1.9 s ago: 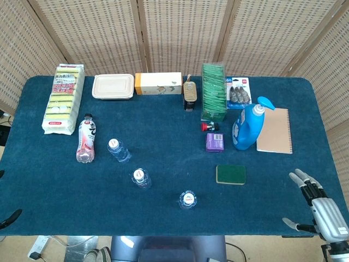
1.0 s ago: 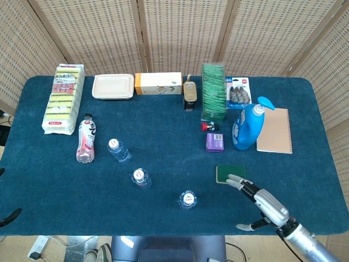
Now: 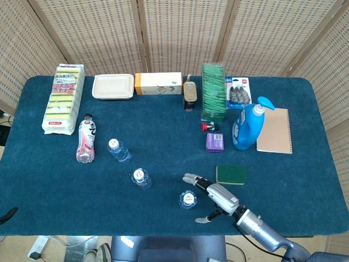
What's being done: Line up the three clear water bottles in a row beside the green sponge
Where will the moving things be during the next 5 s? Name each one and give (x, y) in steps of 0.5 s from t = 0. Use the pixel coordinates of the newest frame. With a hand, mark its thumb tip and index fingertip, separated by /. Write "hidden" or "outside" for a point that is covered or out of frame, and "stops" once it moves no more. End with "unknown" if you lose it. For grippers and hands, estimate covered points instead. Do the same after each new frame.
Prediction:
clear water bottle: (188, 200) (188, 200) (195, 193) (204, 172) (209, 169) (214, 168) stops
left robot hand: (17, 208)/(0, 168) (17, 208)/(0, 168) (17, 210)/(0, 169) (17, 210)/(0, 170) (16, 211)/(0, 170) (16, 211)/(0, 170) (16, 211)/(0, 170) (28, 211)/(17, 169) (69, 215)/(73, 174) (92, 209)/(96, 168) (125, 199)/(128, 158)
right robot hand: (196, 220)/(183, 179) (186, 213)/(177, 187) (189, 203)/(187, 186) (197, 182)/(197, 165) (203, 179)/(202, 163) (208, 177)/(207, 162) (216, 183)/(212, 149) (244, 196)/(241, 154) (272, 221)/(276, 175) (280, 219)/(287, 174) (282, 221)/(290, 175)

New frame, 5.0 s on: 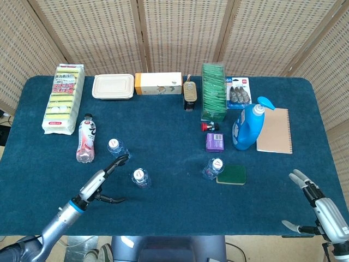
clear water bottle: (141, 179) (141, 179) (142, 176) (157, 170) (175, 167) (184, 167) (188, 167) (188, 169) stops
left robot hand: (125, 199)/(128, 158) (144, 194)/(147, 157) (148, 185)/(150, 165) (163, 178)/(166, 164) (181, 176)/(182, 158) (189, 175)/(190, 157) (193, 176)/(193, 156) (193, 178)/(196, 147) (190, 179)/(193, 141) (155, 162)/(152, 117) (118, 155)/(108, 108)
right robot hand: (282, 221)/(290, 175) (284, 222)/(292, 175) (285, 222)/(293, 174) (284, 222)/(292, 174) (286, 220)/(295, 173) (289, 218)/(298, 170) (291, 216)/(301, 168) (291, 216)/(302, 169) (290, 217)/(301, 170) (287, 220)/(296, 172) (284, 223)/(291, 175)

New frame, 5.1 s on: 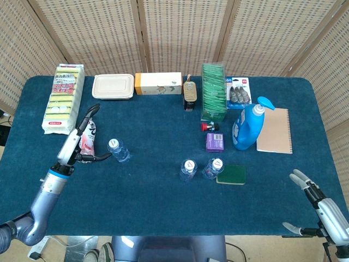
clear water bottle: (119, 151) (119, 151) (119, 151) (121, 154) (134, 165) (162, 172) (165, 170) (166, 169) (167, 170) (165, 170) (164, 170)
left robot hand: (111, 154)/(99, 107) (110, 160)/(101, 124) (124, 161)/(117, 129) (127, 158)/(129, 148) (142, 170)/(143, 159) (168, 180)/(172, 166) (172, 177)/(174, 163) (173, 176)/(174, 163) (174, 179)/(180, 159) (172, 180)/(176, 147) (151, 175)/(152, 138)
right robot hand: (283, 223)/(290, 175) (282, 223)/(289, 175) (284, 223)/(291, 175) (284, 224)/(290, 176) (283, 224)/(289, 176) (288, 217)/(297, 171) stops

